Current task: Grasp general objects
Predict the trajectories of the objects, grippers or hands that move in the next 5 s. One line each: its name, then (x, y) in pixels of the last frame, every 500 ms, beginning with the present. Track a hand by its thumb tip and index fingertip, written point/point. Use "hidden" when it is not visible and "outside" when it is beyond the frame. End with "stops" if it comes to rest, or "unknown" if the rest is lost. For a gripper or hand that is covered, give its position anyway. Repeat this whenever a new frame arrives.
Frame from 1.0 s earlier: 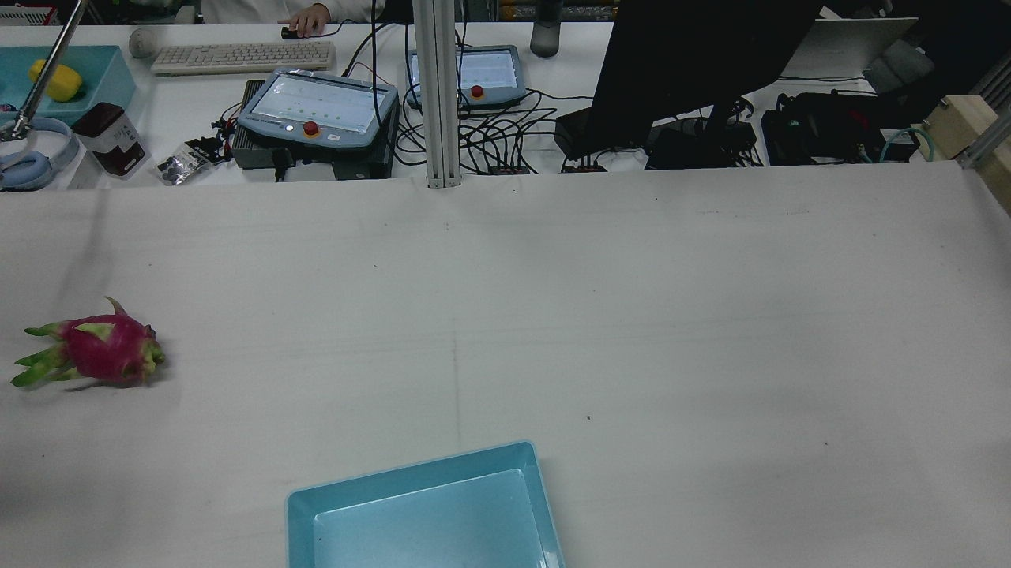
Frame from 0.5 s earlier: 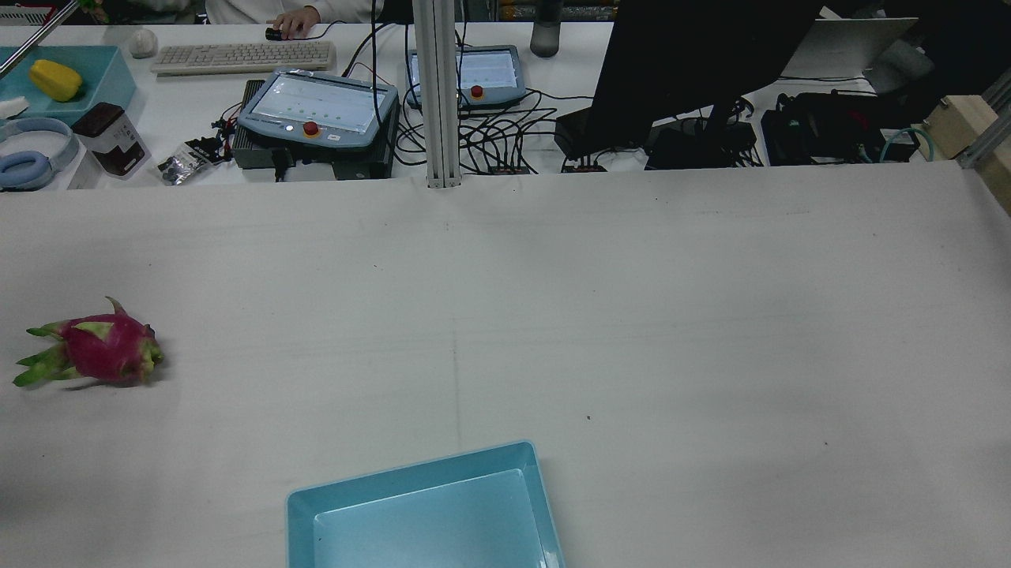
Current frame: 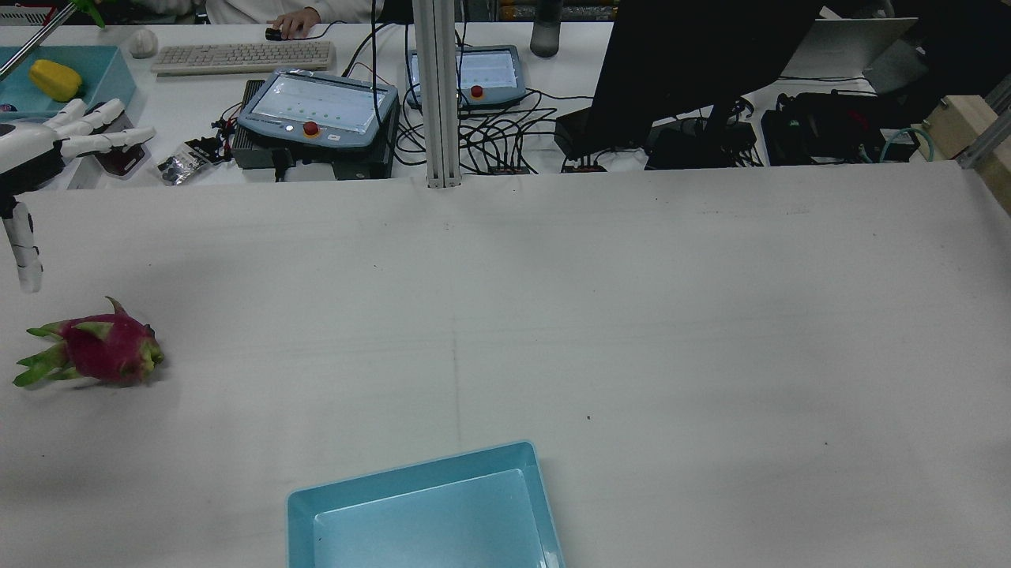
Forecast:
pink dragon fruit: (101, 347) (101, 347) (101, 347) (101, 347) (101, 347) (101, 347) (99, 351) (100, 352) (106, 341) (107, 316) (77, 192)
white and black five-fingered robot hand: (32, 289)/(153, 133) (73, 256)/(201, 97) (86, 303)/(221, 161) (99, 355)/(237, 232) (76, 384)/(209, 264) (57, 395)/(185, 277) (41, 409)/(170, 290) (40, 409)/(167, 297) (43, 397)/(157, 289) (44, 375)/(145, 266) (29, 279)/(120, 149)

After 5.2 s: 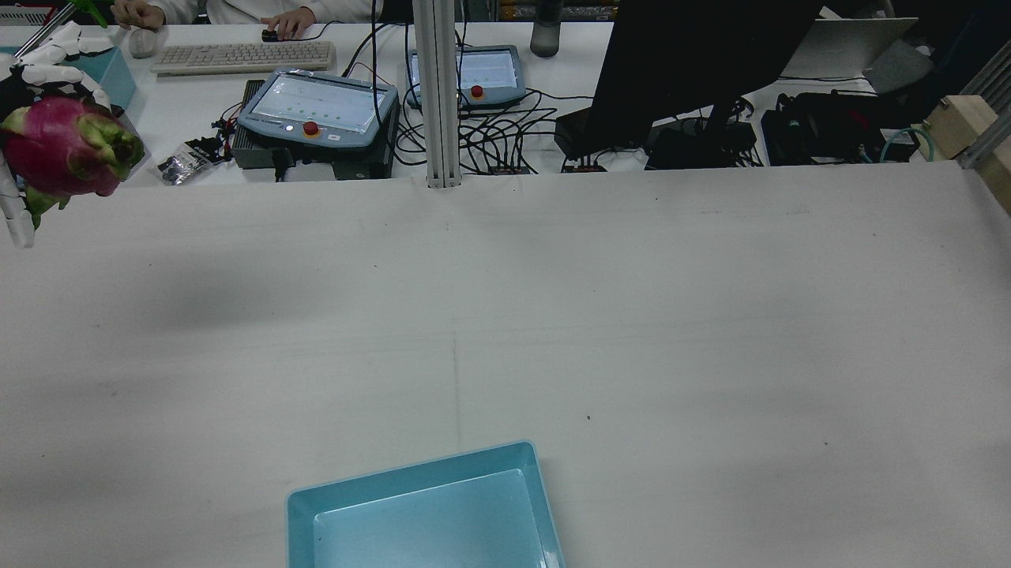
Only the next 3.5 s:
pink dragon fruit: (66, 148) (64, 103) (148, 149) (298, 249) (427, 384) (497, 494) (499, 526) (492, 550)
white and black five-fingered robot hand: (24, 245)/(111, 107) (36, 217)/(112, 67) (114, 262)/(198, 109) (237, 354)/(351, 206) (347, 484)/(477, 340) (414, 564)/(543, 450) (428, 566)/(567, 454) (435, 566)/(589, 442)

